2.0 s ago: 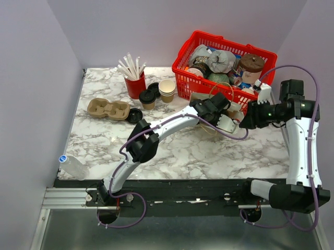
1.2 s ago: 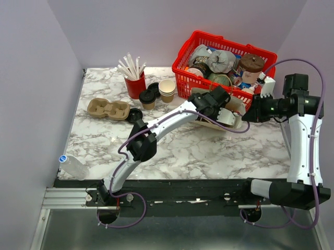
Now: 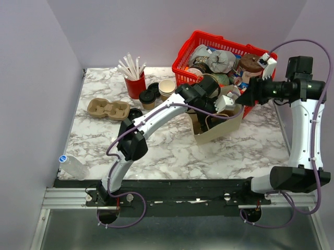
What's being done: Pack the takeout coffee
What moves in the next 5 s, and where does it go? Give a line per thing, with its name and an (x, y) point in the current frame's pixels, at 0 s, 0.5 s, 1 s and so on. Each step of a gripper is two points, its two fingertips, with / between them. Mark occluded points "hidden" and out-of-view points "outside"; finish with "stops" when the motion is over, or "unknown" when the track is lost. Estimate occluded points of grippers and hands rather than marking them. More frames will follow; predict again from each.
paper bag with handles: (215, 116) (214, 121) (214, 121) (214, 121) (214, 121) (199, 113) (195, 115) (195, 121) (192, 112) (185, 104) (185, 104)
cardboard cup carrier: (210, 127) (210, 131) (210, 131) (210, 131) (210, 131) (194, 115) (190, 115) (189, 120) (189, 117) hidden hidden
robot's left gripper: (210, 120)/(213, 133) (217, 111)/(220, 126) (219, 65)/(227, 80) (203, 76)/(209, 91) (213, 82)/(213, 82) (207, 75)/(207, 75) (198, 124)/(198, 124) (197, 96)/(197, 96) (189, 76)/(192, 84) (152, 57)/(163, 71) (144, 83)/(155, 91)
robot's right gripper: (237, 101)/(246, 98) (240, 90)/(250, 83) (246, 96)/(255, 89) (239, 115)/(246, 97) (229, 112)/(231, 102) (229, 112)/(236, 91) (228, 114)/(239, 96) (229, 105)/(239, 89) (226, 93)/(235, 83) (222, 79)/(232, 73) (221, 75)/(230, 70)

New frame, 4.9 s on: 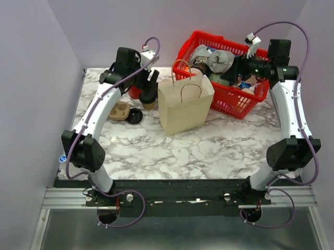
paper bag with handles: (185, 104) (185, 104) (185, 104) (185, 104) (185, 104) (185, 104) (185, 104) (186, 105) (188, 110) (192, 121) (188, 135)
coffee cup with black lid: (148, 99) (148, 99) (148, 99) (148, 99) (147, 99) (147, 100) (149, 102) (147, 109) (145, 111) (146, 104) (147, 106)
robot's left gripper: (144, 78)/(156, 87) (142, 85)/(154, 92) (143, 86)/(155, 94) (142, 89)/(155, 95) (141, 92)/(153, 97) (142, 92)/(153, 97) (143, 93)/(154, 99) (141, 100)/(151, 107) (139, 104)/(149, 112) (137, 94)/(146, 106) (136, 96)/(145, 112)
robot's right gripper: (221, 76)/(231, 71) (221, 74)/(231, 69) (221, 74)/(231, 69) (221, 76)/(231, 71) (220, 76)/(231, 71) (219, 76)/(230, 72) (208, 74)/(214, 62) (193, 89)/(194, 75) (196, 92)/(196, 89) (203, 110)/(203, 110) (202, 121)/(203, 113)

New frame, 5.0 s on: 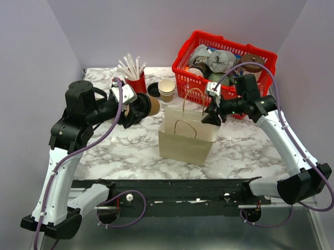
paper bag with handles: (188, 135) (189, 134) (187, 124) (187, 123) (187, 123) (187, 121) (187, 119) (187, 124) (186, 129) stops
coffee cup with black lid: (147, 106) (148, 103) (156, 99) (165, 110) (172, 115) (176, 117) hidden hidden hidden hidden hidden
cardboard cup carrier: hidden hidden (183, 121) (183, 127) (185, 128) (184, 127) (183, 127) (184, 127) (184, 127) (183, 126) (183, 124)
robot's left gripper: (136, 96)/(145, 113) (137, 93)/(146, 109) (142, 86)/(151, 103) (156, 100)/(161, 120) (166, 104)/(168, 123) (176, 107)/(175, 125) (184, 115)/(181, 131) (185, 126)/(180, 141) (185, 123)/(180, 138) (188, 121)/(182, 135) (179, 119)/(176, 134)
robot's right gripper: (202, 121)/(203, 113) (200, 115)/(200, 115) (200, 104)/(200, 104) (196, 113)/(196, 113) (196, 108)/(196, 108) (195, 108)/(195, 108) (197, 100)/(197, 100) (196, 110)/(196, 110) (196, 108)/(196, 108) (194, 112)/(194, 112) (195, 112)/(195, 112)

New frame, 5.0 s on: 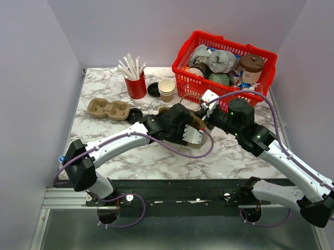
paper bag with handles: (184, 128) (185, 130) (183, 131) (182, 131) (183, 129) (180, 131) (179, 129) (177, 129) (178, 126) (180, 121) (183, 115)
cardboard cup carrier: (183, 124) (183, 126) (181, 126) (181, 127) (181, 130) (180, 127) (179, 124) (179, 123) (180, 121) (182, 118) (184, 114)
robot's left gripper: (179, 119)/(176, 134) (174, 119)/(172, 134) (167, 119)/(167, 134) (167, 119)/(168, 134) (167, 117)/(167, 132) (163, 118)/(162, 133) (163, 116)/(162, 130) (163, 115)/(162, 129) (166, 113)/(165, 127) (171, 108)/(170, 121) (176, 104)/(174, 118)
robot's right gripper: (195, 112)/(195, 112) (194, 112)/(194, 112) (192, 113)/(192, 113) (191, 114)/(191, 114) (192, 113)/(192, 113) (192, 113)/(192, 113) (191, 114)/(191, 114) (190, 116)/(190, 116) (191, 116)/(191, 116) (194, 109)/(194, 109) (198, 105)/(198, 105)

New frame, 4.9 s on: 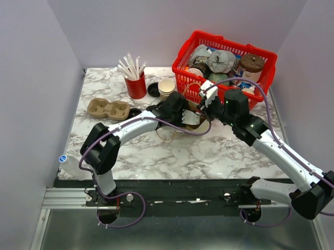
paper bag with handles: (183, 116) (186, 112) (187, 112) (188, 112) (192, 111) (196, 109) (195, 117) (200, 114) stops
robot's left gripper: (174, 105)/(173, 119) (181, 102)/(178, 115) (180, 101)/(179, 118) (182, 104)/(181, 121) (186, 100)/(187, 118) (193, 87)/(198, 106) (194, 66)/(203, 85) (182, 56)/(195, 73) (172, 75)/(185, 88) (157, 71)/(171, 84) (155, 75)/(168, 88)
robot's right gripper: (198, 105)/(198, 105) (199, 104)/(199, 104) (206, 98)/(206, 98) (207, 98)/(207, 98) (209, 94)/(209, 94) (211, 89)/(211, 89) (208, 82)/(220, 71) (206, 76)/(217, 63) (204, 86)/(215, 72) (194, 85)/(194, 85) (191, 101)/(191, 101)

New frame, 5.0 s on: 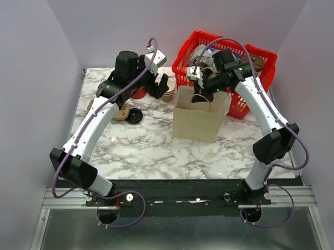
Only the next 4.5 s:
robot's left gripper: (155, 75)/(168, 88) (155, 76)/(168, 88) (155, 77)/(168, 89) (155, 78)/(169, 90) (155, 79)/(168, 91) (154, 78)/(167, 90) (149, 76)/(163, 88) (125, 66)/(141, 73) (128, 51)/(142, 57) (129, 58)/(142, 62)
robot's right gripper: (191, 101)/(191, 101) (188, 108)/(188, 108) (186, 113)/(186, 113) (186, 112)/(186, 112) (186, 111)/(186, 111) (186, 111)/(186, 107) (187, 101)/(188, 92) (196, 74)/(206, 59) (197, 71)/(209, 59) (198, 70)/(209, 58)

